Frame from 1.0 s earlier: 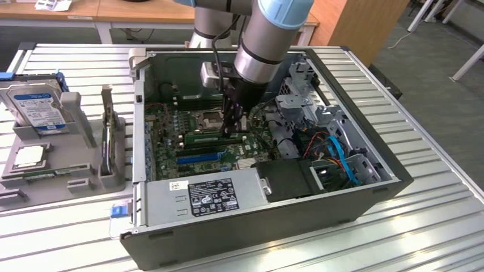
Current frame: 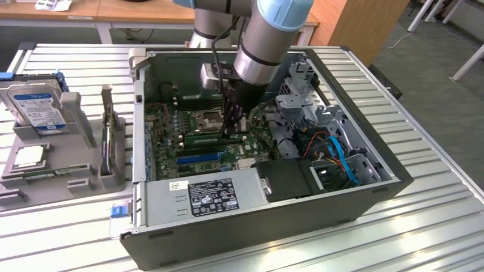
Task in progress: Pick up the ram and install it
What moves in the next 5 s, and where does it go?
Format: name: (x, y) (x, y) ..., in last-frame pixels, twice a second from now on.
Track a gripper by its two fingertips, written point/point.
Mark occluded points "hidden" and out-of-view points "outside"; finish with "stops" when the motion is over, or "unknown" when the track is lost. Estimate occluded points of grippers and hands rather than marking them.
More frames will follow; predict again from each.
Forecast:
gripper: (223, 137)/(224, 137) (223, 137)/(223, 138) (223, 137)/(224, 138) (223, 135)/(224, 140) (223, 133)/(224, 138) (223, 129)/(225, 134) (224, 126)/(226, 131) (225, 124)/(227, 129) (226, 123)/(228, 128) (227, 120)/(229, 126) (228, 118)/(230, 123)

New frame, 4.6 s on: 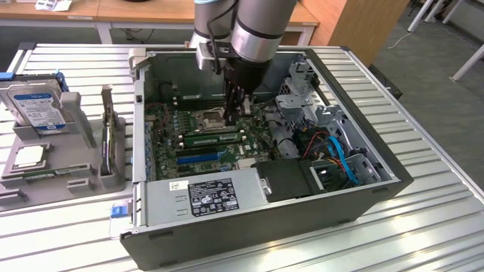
gripper: (227, 120)/(229, 125) (229, 117)/(230, 123) (230, 113)/(232, 118) (231, 109)/(233, 114) (232, 105)/(234, 110) (232, 104)/(234, 110) stops

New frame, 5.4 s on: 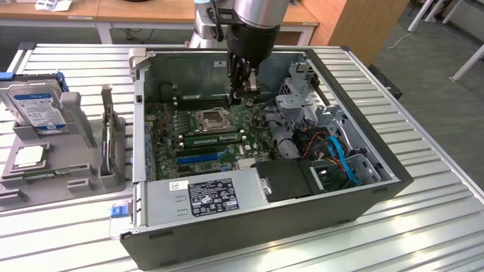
gripper: (233, 103)/(234, 104) (234, 104)/(234, 104) (239, 103)/(239, 104) (244, 103)/(244, 104) (244, 104)/(244, 104) (244, 106)/(244, 106) (244, 108)/(244, 108) (243, 111)/(243, 111) (242, 114)/(242, 115) (242, 117)/(242, 117) (241, 120)/(241, 120)

